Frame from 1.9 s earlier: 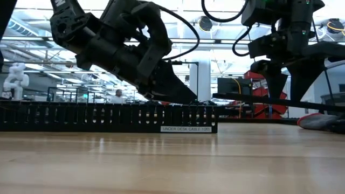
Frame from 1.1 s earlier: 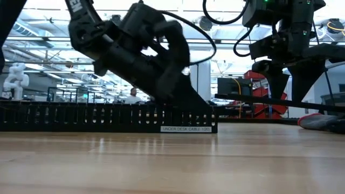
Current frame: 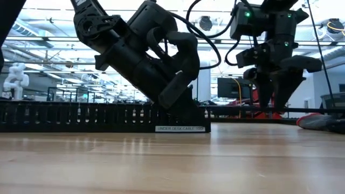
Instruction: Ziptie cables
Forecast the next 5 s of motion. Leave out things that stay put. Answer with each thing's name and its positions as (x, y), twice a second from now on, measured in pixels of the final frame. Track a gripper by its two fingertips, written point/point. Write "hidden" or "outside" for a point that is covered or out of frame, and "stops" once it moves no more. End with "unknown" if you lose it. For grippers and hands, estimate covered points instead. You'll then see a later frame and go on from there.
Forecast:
long black duct cover strip: (275, 109) (275, 108) (271, 106) (270, 110) (268, 114) (270, 110) (272, 108) (268, 122) stops
robot's left gripper: (196, 122)/(204, 124) (195, 122)/(203, 124) (186, 127)/(193, 132) (187, 125)/(194, 129) (190, 123)/(197, 126) stops
robot's right gripper: (275, 111)/(263, 109) (281, 110)/(268, 109) (269, 106)/(257, 106) (263, 105)/(252, 104) (257, 111)/(247, 110) (259, 111)/(248, 110) (268, 107)/(257, 107) (262, 107)/(252, 106) (235, 68)/(231, 70) (252, 108)/(243, 109) (250, 127)/(243, 124)

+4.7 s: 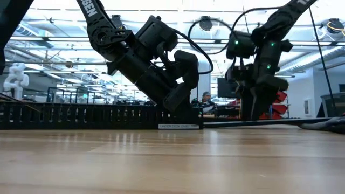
long black duct cover strip: (268, 122) (268, 122) (268, 122) (269, 117) (271, 109) (270, 107) (267, 106) (265, 110) (269, 110) (272, 103) (274, 92)
robot's right gripper: (252, 120)/(243, 119) (249, 127)/(243, 124) (250, 127)/(245, 125) (254, 105)/(247, 104) (258, 108)/(248, 108) (252, 106)/(241, 106) (249, 108)/(239, 108) (249, 110)/(239, 110) (251, 108)/(241, 109) (253, 104)/(243, 104) (261, 95)/(251, 96)

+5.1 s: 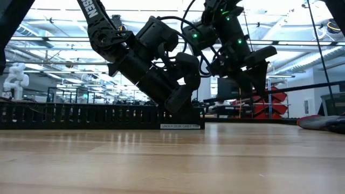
long black duct cover strip: (275, 92) (272, 96) (270, 100) (270, 100) (270, 98) (260, 93) (260, 99) (260, 100) (261, 104) (261, 108) (261, 110)
robot's right gripper: (261, 95)/(251, 96) (257, 102)/(246, 103) (252, 104)/(242, 104) (254, 104)/(244, 103) (257, 102)/(246, 102) (242, 95)/(233, 95) (244, 103)/(234, 102) (244, 103)/(234, 103) (246, 109)/(236, 109) stops

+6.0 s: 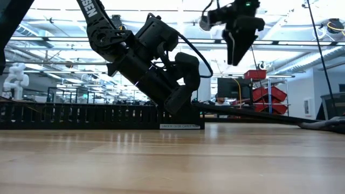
long black duct cover strip: (260, 115) (260, 115) (260, 115) (260, 115) (260, 115) (262, 113) (264, 110) stops
robot's left gripper: (193, 119)/(201, 123) (193, 119)/(201, 123) (193, 120)/(201, 122) (193, 120)/(201, 122) (193, 119)/(200, 122) (193, 119)/(200, 122) (195, 121)/(201, 124) (197, 124)/(201, 128) (198, 124)/(202, 126) (198, 119)/(206, 121) (198, 115)/(208, 116)
robot's right gripper: (234, 65)/(230, 64) (216, 79)/(215, 78) (201, 90)/(201, 90) (196, 94)/(196, 94) (193, 104)/(193, 104) (193, 106)/(193, 106) (189, 109)/(189, 109) (194, 111)/(194, 111) stops

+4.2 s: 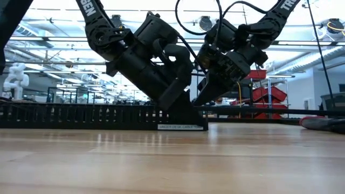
black slotted cable duct: (102, 117) (103, 117) (103, 117) (103, 117) (103, 116) (105, 116) (105, 116) (106, 116) (107, 116) (109, 116) (111, 116)
long black duct cover strip: (266, 110) (266, 112) (266, 112) (265, 112) (256, 111) (239, 110) (234, 109) (235, 110) (235, 111) (242, 112) (262, 109)
robot's left gripper: (199, 122)/(204, 124) (197, 120)/(206, 122) (197, 102)/(205, 101) (168, 112)/(174, 114) (169, 115)/(175, 118) (174, 113)/(180, 114) (175, 113)/(180, 114) (175, 112)/(181, 113) (174, 113)/(180, 114) (181, 116)/(188, 117) (183, 115)/(191, 114)
robot's right gripper: (195, 109)/(195, 109) (196, 111)/(196, 111) (196, 111)/(196, 111) (196, 111)/(196, 111) (196, 110)/(196, 110) (194, 109)/(194, 109) (194, 109)/(194, 109) (195, 99)/(195, 99) (202, 102)/(200, 104) (201, 104)/(201, 104) (196, 109)/(196, 109)

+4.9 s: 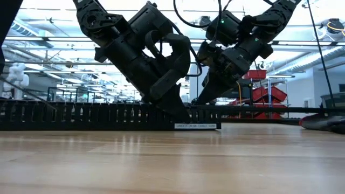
robot's right gripper: (197, 109)/(197, 109) (193, 106)/(193, 106) (187, 100)/(187, 100) (200, 94)/(200, 94) (204, 103)/(204, 103) (195, 108)/(195, 108) (196, 109)/(196, 109) (191, 113)/(191, 113) (193, 114)/(193, 114) stops

